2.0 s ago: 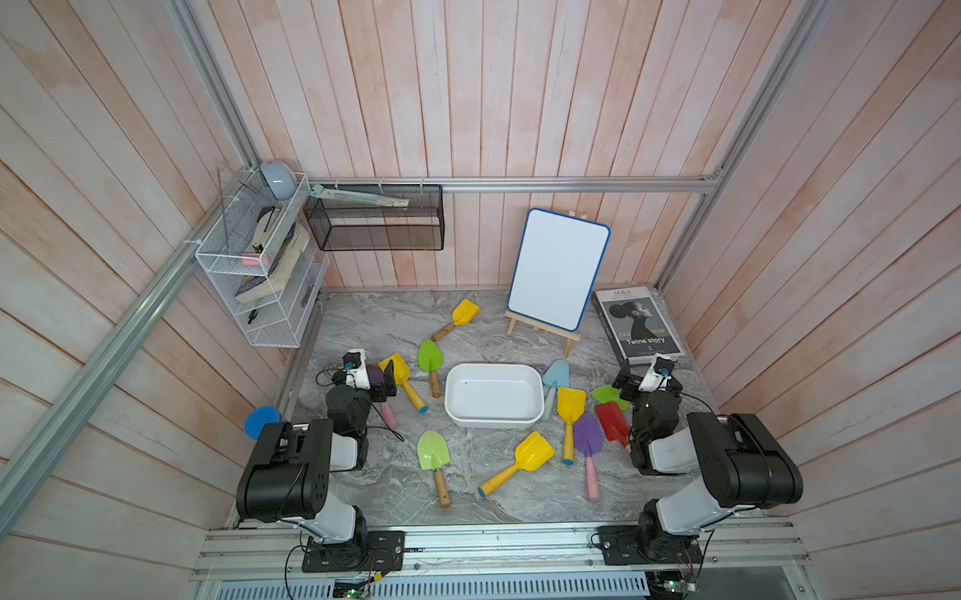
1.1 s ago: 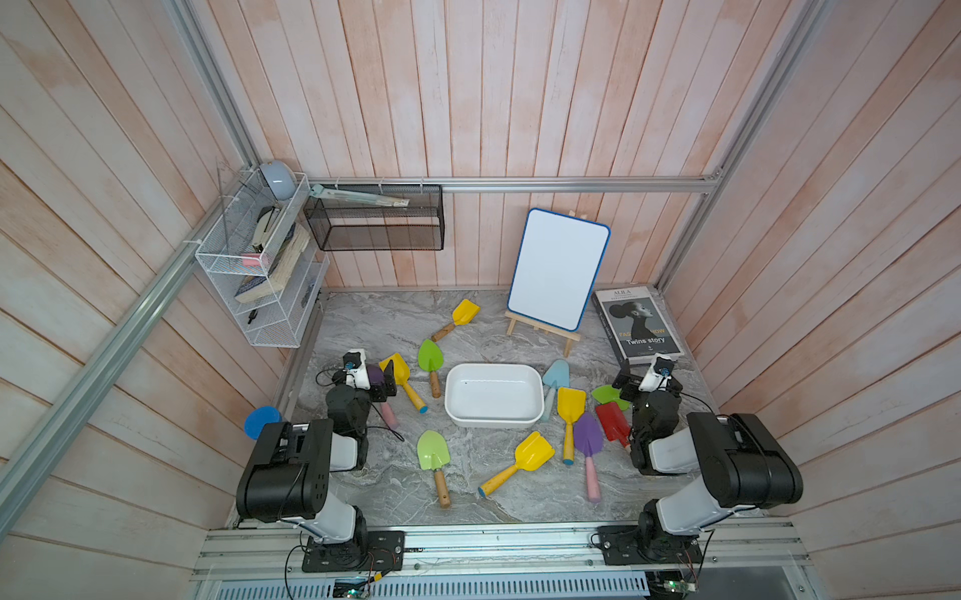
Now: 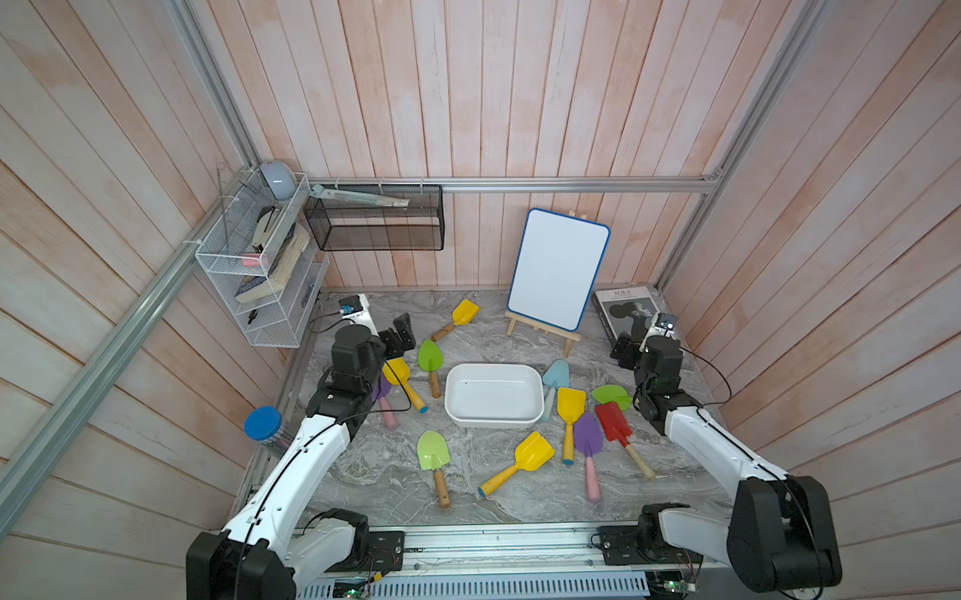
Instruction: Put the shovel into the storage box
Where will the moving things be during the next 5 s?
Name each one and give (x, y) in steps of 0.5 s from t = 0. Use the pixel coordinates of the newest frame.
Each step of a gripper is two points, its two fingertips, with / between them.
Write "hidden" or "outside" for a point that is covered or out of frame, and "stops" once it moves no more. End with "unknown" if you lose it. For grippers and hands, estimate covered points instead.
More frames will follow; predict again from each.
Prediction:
robot's left gripper: (370, 326)/(407, 316) (444, 397)/(476, 375) (473, 433)/(498, 401) (484, 437)/(502, 405) (491, 426)/(497, 417) (488, 415)/(490, 412) (488, 377)/(491, 376) (463, 384)/(467, 384) (461, 384)/(464, 384) (462, 389)/(465, 389) (459, 382)/(472, 385)
robot's right gripper: (623, 334)/(661, 344) (583, 367)/(618, 370) (577, 365)/(610, 366) (572, 366)/(603, 367) (569, 367)/(598, 367) (568, 369)/(596, 368) (566, 369)/(594, 369) (563, 370)/(590, 370) stops

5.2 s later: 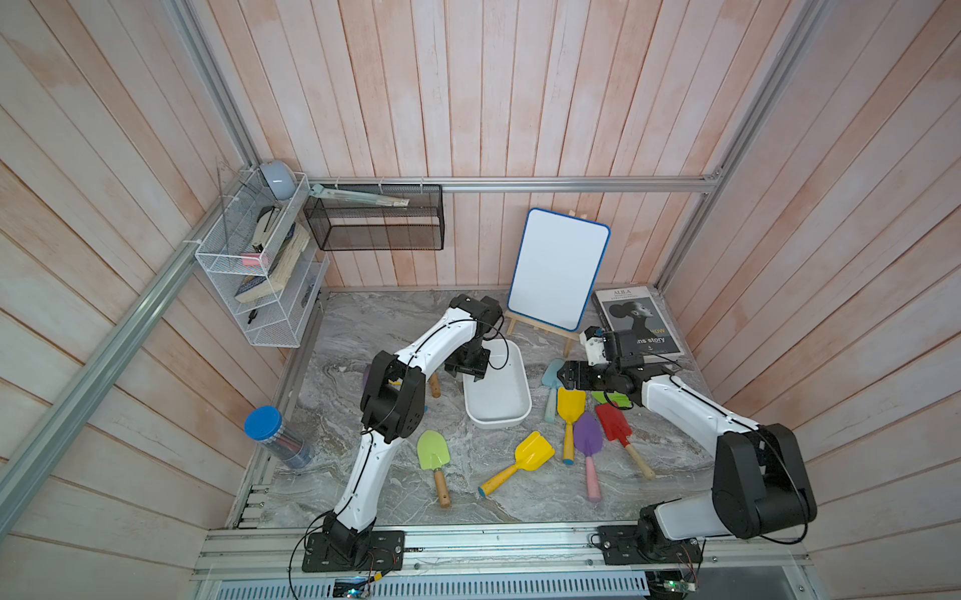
green shovel with yellow handle: (622, 397) (622, 397) (622, 397) (622, 397) (622, 397) (622, 397) (623, 391) (617, 385) (611, 374) (608, 342) (572, 337)
robot's left gripper: (456, 376)/(475, 380) (449, 354)/(477, 360) (426, 331)/(467, 332) (452, 319)/(489, 326) (463, 317)/(498, 328) (467, 322)/(502, 332) (468, 322)/(503, 333) (468, 322)/(502, 332) (466, 327)/(501, 335) (490, 333)/(525, 340) (506, 340)/(530, 342)
robot's right gripper: (557, 375)/(583, 375) (564, 371)/(592, 372) (604, 368)/(639, 355) (641, 414)/(662, 389) (649, 415)/(664, 389) (650, 411)/(663, 386) (650, 404)/(658, 390) (641, 406)/(646, 398) (631, 405)/(636, 398) (625, 369)/(634, 362) (569, 371)/(579, 368)

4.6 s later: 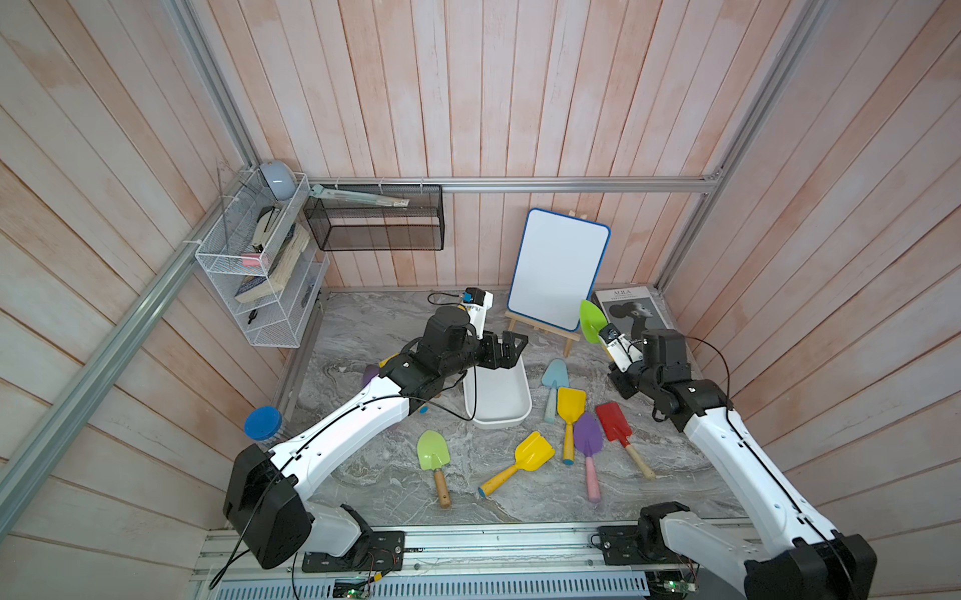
green shovel with yellow handle: (602, 334) (565, 337) (549, 340) (540, 344) (531, 347) (521, 349) (503, 348) (507, 371) (508, 379) stops
robot's left gripper: (493, 335)/(527, 340) (508, 340)/(532, 342) (514, 339)/(536, 342) (516, 334)/(532, 336) (521, 330)/(524, 331) (519, 329)/(520, 329) (491, 328)/(492, 328) (498, 351)/(499, 351) (499, 362)/(500, 362) (500, 367)/(501, 367) (492, 373)/(502, 372)
robot's right gripper: (612, 365)/(621, 359) (561, 373)/(571, 371) (545, 375)/(555, 372) (535, 379)/(545, 376) (532, 379)/(542, 376) (525, 377)/(542, 372) (528, 370)/(552, 363) (537, 381)/(560, 375) (536, 382)/(559, 376) stops

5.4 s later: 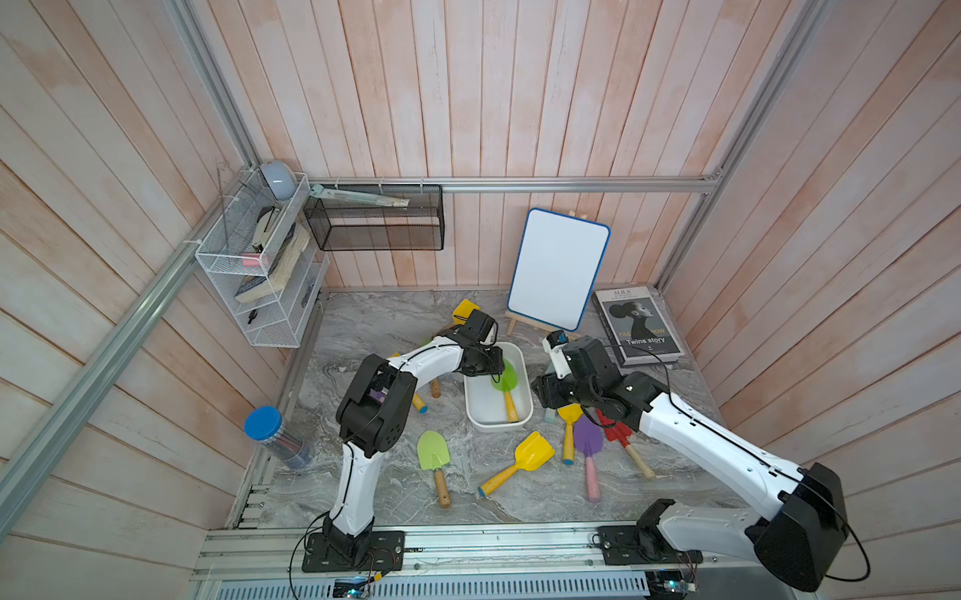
red shovel with wooden handle: (623, 436) (623, 436) (623, 436) (623, 436) (623, 436) (623, 438) (623, 439) (624, 439) (626, 439) (614, 414) (579, 390)
robot's left gripper: (488, 369)/(504, 368) (488, 344)/(512, 344) (495, 343)/(521, 346) (501, 347)/(525, 351) (504, 351)/(528, 356) (504, 352)/(527, 357) (502, 354)/(526, 358) (502, 354)/(526, 358) (507, 353)/(531, 357) (508, 347)/(532, 350) (518, 347)/(543, 350)
robot's right gripper: (532, 386)/(553, 379) (572, 383)/(596, 385) (600, 417)/(625, 426) (613, 437)/(637, 452) (626, 437)/(650, 457) (624, 447)/(646, 467) (614, 450)/(634, 467) (611, 457)/(622, 466) (613, 455)/(621, 461) (609, 433)/(616, 438) (577, 412)/(585, 413)

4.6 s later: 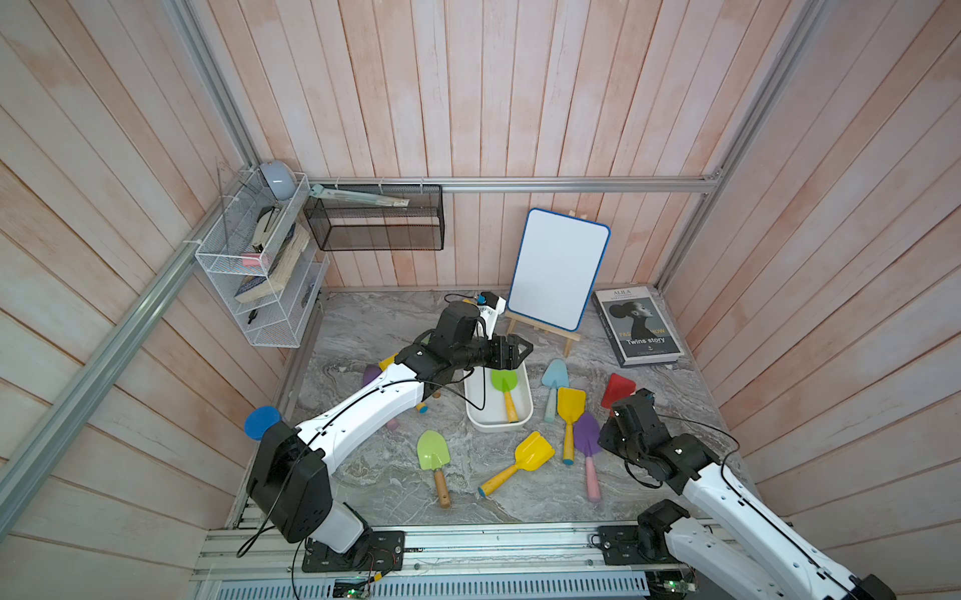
red shovel with wooden handle: (613, 411) (573, 387) (558, 374) (553, 372) (551, 371) (550, 367) (533, 367) (506, 369) (502, 373) (502, 380) (502, 383)
robot's left gripper: (508, 345)/(532, 348) (520, 349)/(546, 352) (522, 351)/(545, 353) (528, 355)/(543, 356) (533, 355)/(541, 355) (540, 351)/(541, 351) (522, 343)/(523, 344) (491, 349)/(492, 349) (492, 356)/(493, 356) (492, 363)/(492, 363) (492, 368)/(493, 368)
robot's right gripper: (605, 431)/(612, 436) (572, 411)/(579, 412) (556, 398)/(563, 398) (552, 396)/(559, 396) (550, 396)/(558, 396) (547, 394)/(558, 394) (551, 385)/(573, 386) (556, 385)/(577, 386) (553, 388)/(574, 389) stops

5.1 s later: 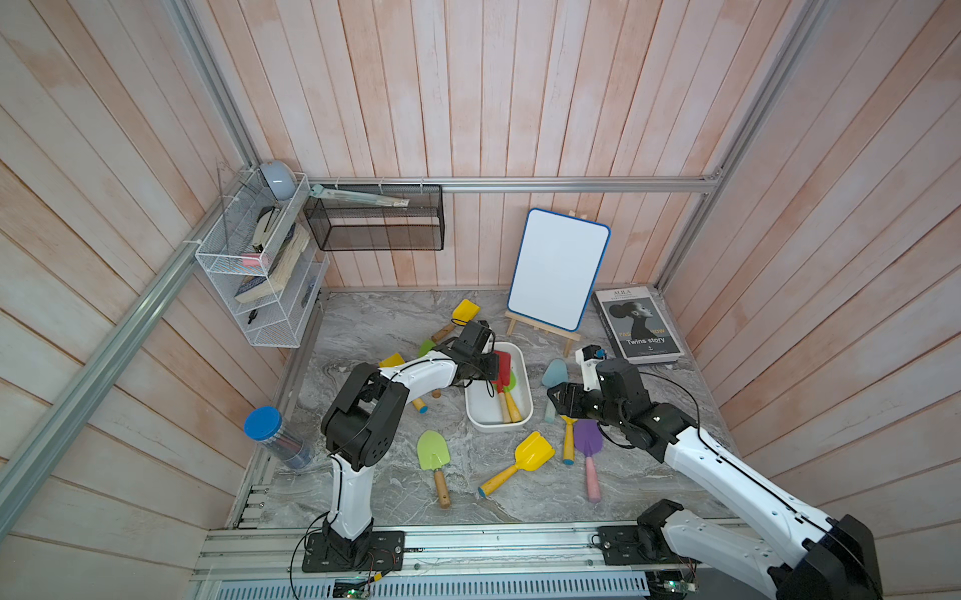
purple shovel with pink handle: (590, 451) (590, 451) (590, 451) (590, 451) (590, 451) (590, 451) (592, 443) (595, 431) (581, 411) (561, 390) (548, 375)
robot's left gripper: (493, 369)/(493, 369) (490, 371)/(497, 371) (488, 369)/(503, 370) (487, 361)/(507, 362) (497, 336)/(524, 338) (499, 336)/(528, 339) (501, 337)/(530, 340) (505, 340)/(534, 343) (518, 354)/(544, 356) (527, 357)/(546, 359) (532, 362)/(541, 363)
robot's right gripper: (548, 392)/(568, 393) (548, 392)/(567, 393) (548, 391)/(568, 393) (556, 397)/(577, 401) (571, 443)/(594, 449) (578, 472)/(603, 480) (585, 482)/(602, 488) (592, 474)/(603, 479) (567, 432)/(578, 434) (545, 415)/(554, 415) (543, 412)/(552, 413)

